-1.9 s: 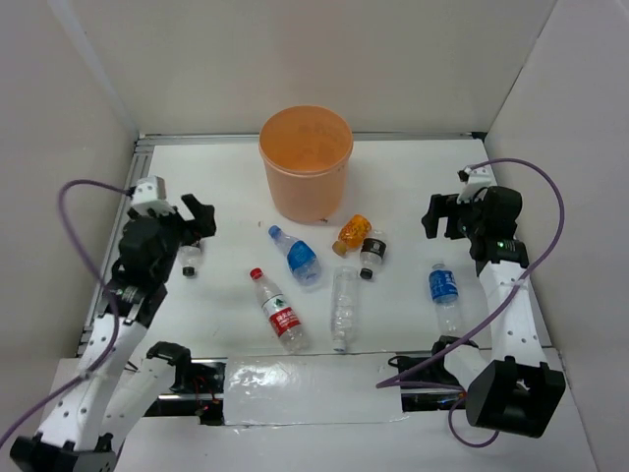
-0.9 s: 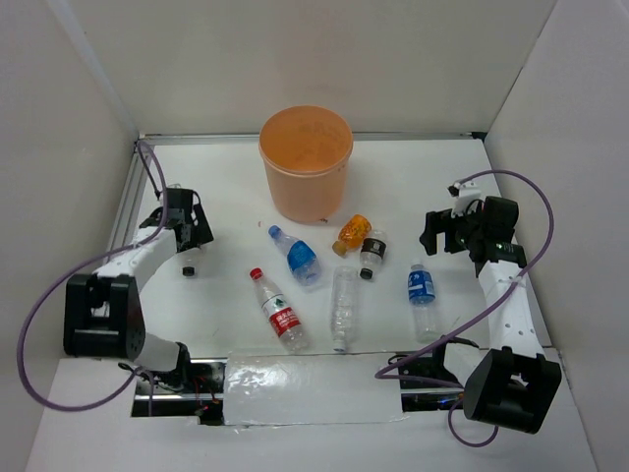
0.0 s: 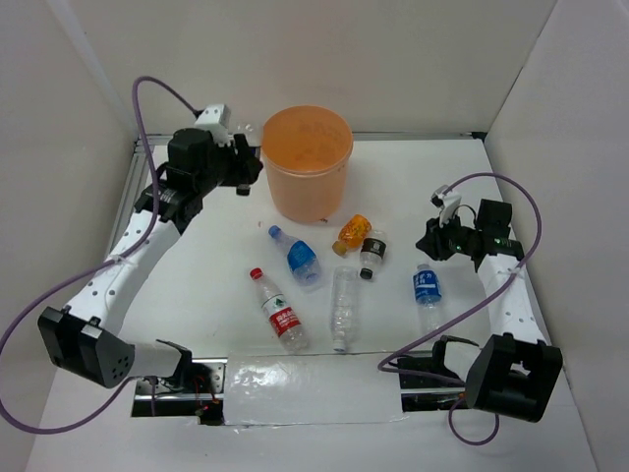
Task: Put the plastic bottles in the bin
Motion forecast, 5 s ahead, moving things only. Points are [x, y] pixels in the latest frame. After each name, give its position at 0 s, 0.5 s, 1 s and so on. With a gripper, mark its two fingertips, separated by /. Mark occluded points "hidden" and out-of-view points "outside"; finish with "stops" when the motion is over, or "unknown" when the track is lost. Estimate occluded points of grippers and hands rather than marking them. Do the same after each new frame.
small clear bottle with black cap: [245, 159] [307, 114] hidden hidden hidden hidden hidden hidden hidden hidden hidden
blue-label bottle with white cap: [429, 300] [438, 299] [438, 303] [437, 308] [447, 313] [432, 204] [374, 156] [306, 157] [298, 164] [308, 169] [311, 171]
red-label bottle with red cap: [279, 312] [279, 312] [279, 312] [279, 312] [279, 312] [279, 312] [277, 309] [273, 306] [289, 273] [295, 150] [306, 137]
robot's left gripper: [239, 163]/[261, 163] [300, 118]/[322, 118] [298, 123]/[330, 124] [259, 246]/[292, 250] [255, 295]/[286, 295] [250, 307]/[281, 301] [251, 314]/[282, 306] [258, 316]/[285, 311] [283, 287]/[301, 288] [297, 145]/[316, 143] [290, 110]/[318, 103]
robot's right gripper: [416, 244]/[422, 240] [420, 249]/[441, 237] [433, 259]/[459, 249] [414, 288]/[433, 276] [421, 297]/[432, 291] [409, 191]/[419, 181] [335, 60]/[349, 40] [289, 110]/[310, 84] [393, 152]/[396, 149] [381, 235]/[401, 230] [374, 248]/[392, 248]

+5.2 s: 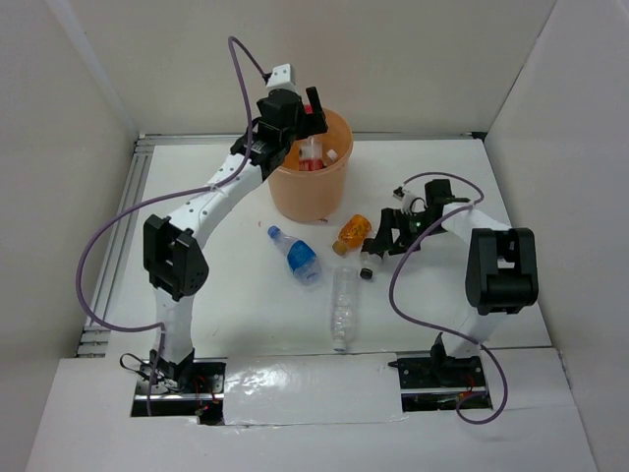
red-label bottle with red cap: [311, 147] [309, 166] [310, 172] stops
black-label bottle with black cap: [372, 254] [359, 201] [343, 140] [313, 109] [290, 160] [292, 170] [292, 170] hidden hidden hidden [292, 170]
blue-label bottle with blue cap: [297, 256] [297, 256] [298, 257] [299, 257] [307, 257] [326, 239] [326, 207] [316, 157] [307, 146] [302, 163] [307, 168]
small orange bottle: [352, 234] [350, 233] [348, 233] [347, 232] [347, 232] [347, 232] [347, 232] [347, 232] [344, 232] [344, 233] [364, 196]
robot's left gripper: [291, 121]/[323, 114] [273, 210]/[307, 208] [278, 260]/[310, 258] [284, 263]/[315, 260] [290, 266]/[315, 264] [313, 272]/[313, 272] [315, 238]/[315, 238] [297, 126]/[298, 126] [277, 122]/[311, 113] [285, 264]/[319, 272] [310, 308]/[341, 323]
robot's right gripper: [369, 251]/[388, 252] [368, 247]/[382, 250] [391, 172]/[402, 168] [299, 119]/[313, 103] [338, 122]/[362, 103] [370, 200]/[390, 188] [370, 222]/[390, 217] [364, 226]/[384, 223] [346, 228]/[365, 226] [332, 226]/[351, 225] [366, 207]/[385, 203]

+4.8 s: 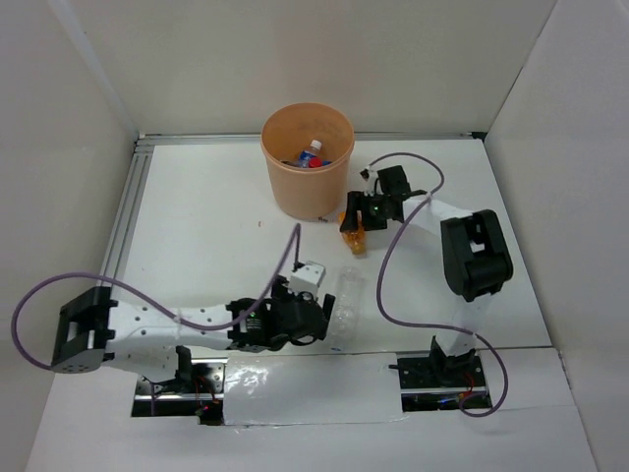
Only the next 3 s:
small orange bottle: [353, 232] [383, 135] [298, 142] [287, 149] hidden hidden hidden
tall clear unlabelled bottle: [346, 308] [344, 308] [346, 307] [344, 281] [320, 160] [313, 117] [311, 157]
robot's left gripper: [295, 302]/[327, 314] [323, 307]/[354, 322] [329, 304]/[356, 316] [333, 301]/[350, 309] [317, 154]/[337, 155] [310, 119]/[334, 117] [291, 123]/[327, 125]
robot's right gripper: [342, 228]/[361, 228] [374, 143]/[394, 127] [294, 135]/[311, 115] [394, 142]/[417, 129] [405, 241]/[405, 241] [394, 253]/[411, 237] [398, 249]/[421, 236]

